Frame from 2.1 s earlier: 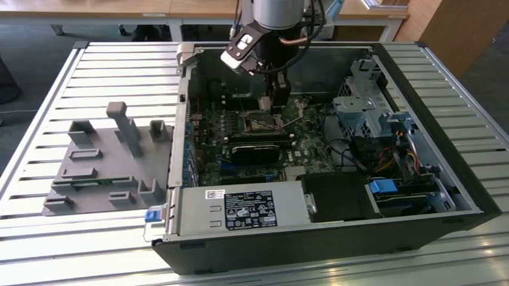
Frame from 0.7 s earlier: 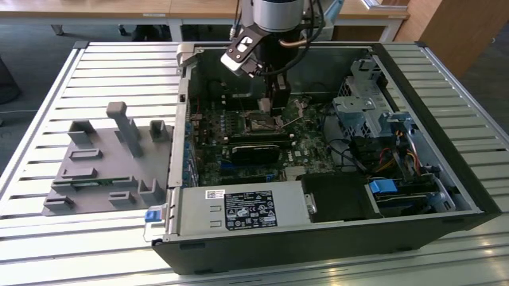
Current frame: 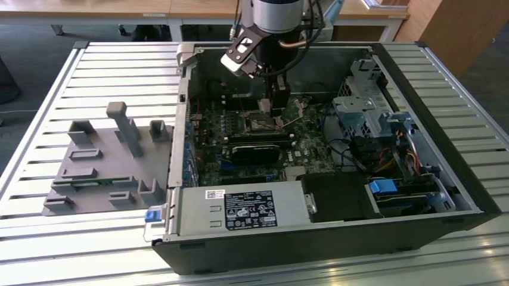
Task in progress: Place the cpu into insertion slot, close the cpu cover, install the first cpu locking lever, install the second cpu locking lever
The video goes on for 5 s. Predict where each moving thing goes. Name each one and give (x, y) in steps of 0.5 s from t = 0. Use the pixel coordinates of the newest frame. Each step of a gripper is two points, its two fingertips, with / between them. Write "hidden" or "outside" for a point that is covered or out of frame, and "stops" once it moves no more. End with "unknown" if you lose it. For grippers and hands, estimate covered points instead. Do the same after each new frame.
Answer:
square silver CPU: (270, 106) (269, 107) (268, 108) (267, 108) (267, 109) (266, 110) (265, 111) (264, 111) stops
gripper: (273, 120)/(270, 106) (273, 121)/(269, 107) (272, 122)/(268, 107) (271, 122)/(267, 107) (270, 122)/(267, 108) (269, 123)/(266, 109) (267, 124)/(264, 110) (266, 125)/(263, 111) stops

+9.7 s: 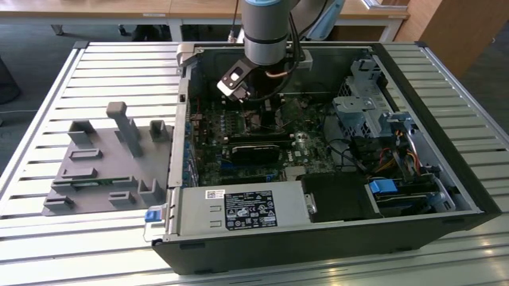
gripper: (263, 134)/(261, 118) (263, 133)/(260, 118) (263, 133)/(260, 117) (263, 130)/(261, 115) (263, 130)/(261, 116) (263, 128)/(262, 119) (263, 125)/(262, 122) stops

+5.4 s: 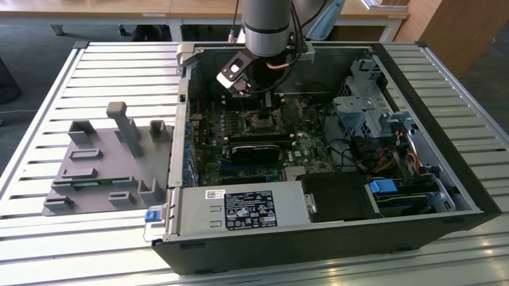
gripper: (263, 122)/(263, 122) (263, 122)/(263, 122) (263, 121)/(263, 121) (263, 120)/(263, 120) (263, 119)/(263, 119) (263, 118)/(263, 118) (263, 117)/(263, 117) (266, 117)/(266, 117) (270, 117)/(270, 117) (270, 116)/(270, 116) (271, 113)/(271, 113)

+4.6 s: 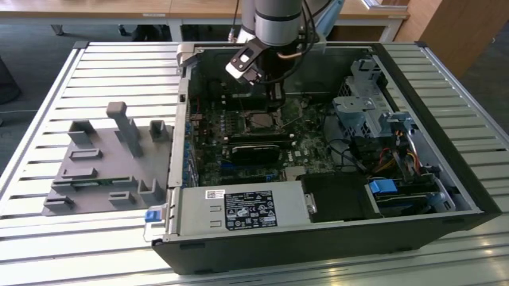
gripper: (270, 116)/(270, 115) (271, 112)/(271, 112) (271, 109)/(271, 109) (272, 109)/(272, 109) (272, 111)/(272, 111) (274, 110)/(274, 110) (281, 110)/(281, 110) (286, 109)/(286, 109) (288, 109)/(288, 109) (293, 108)/(293, 108) (296, 108)/(296, 107)

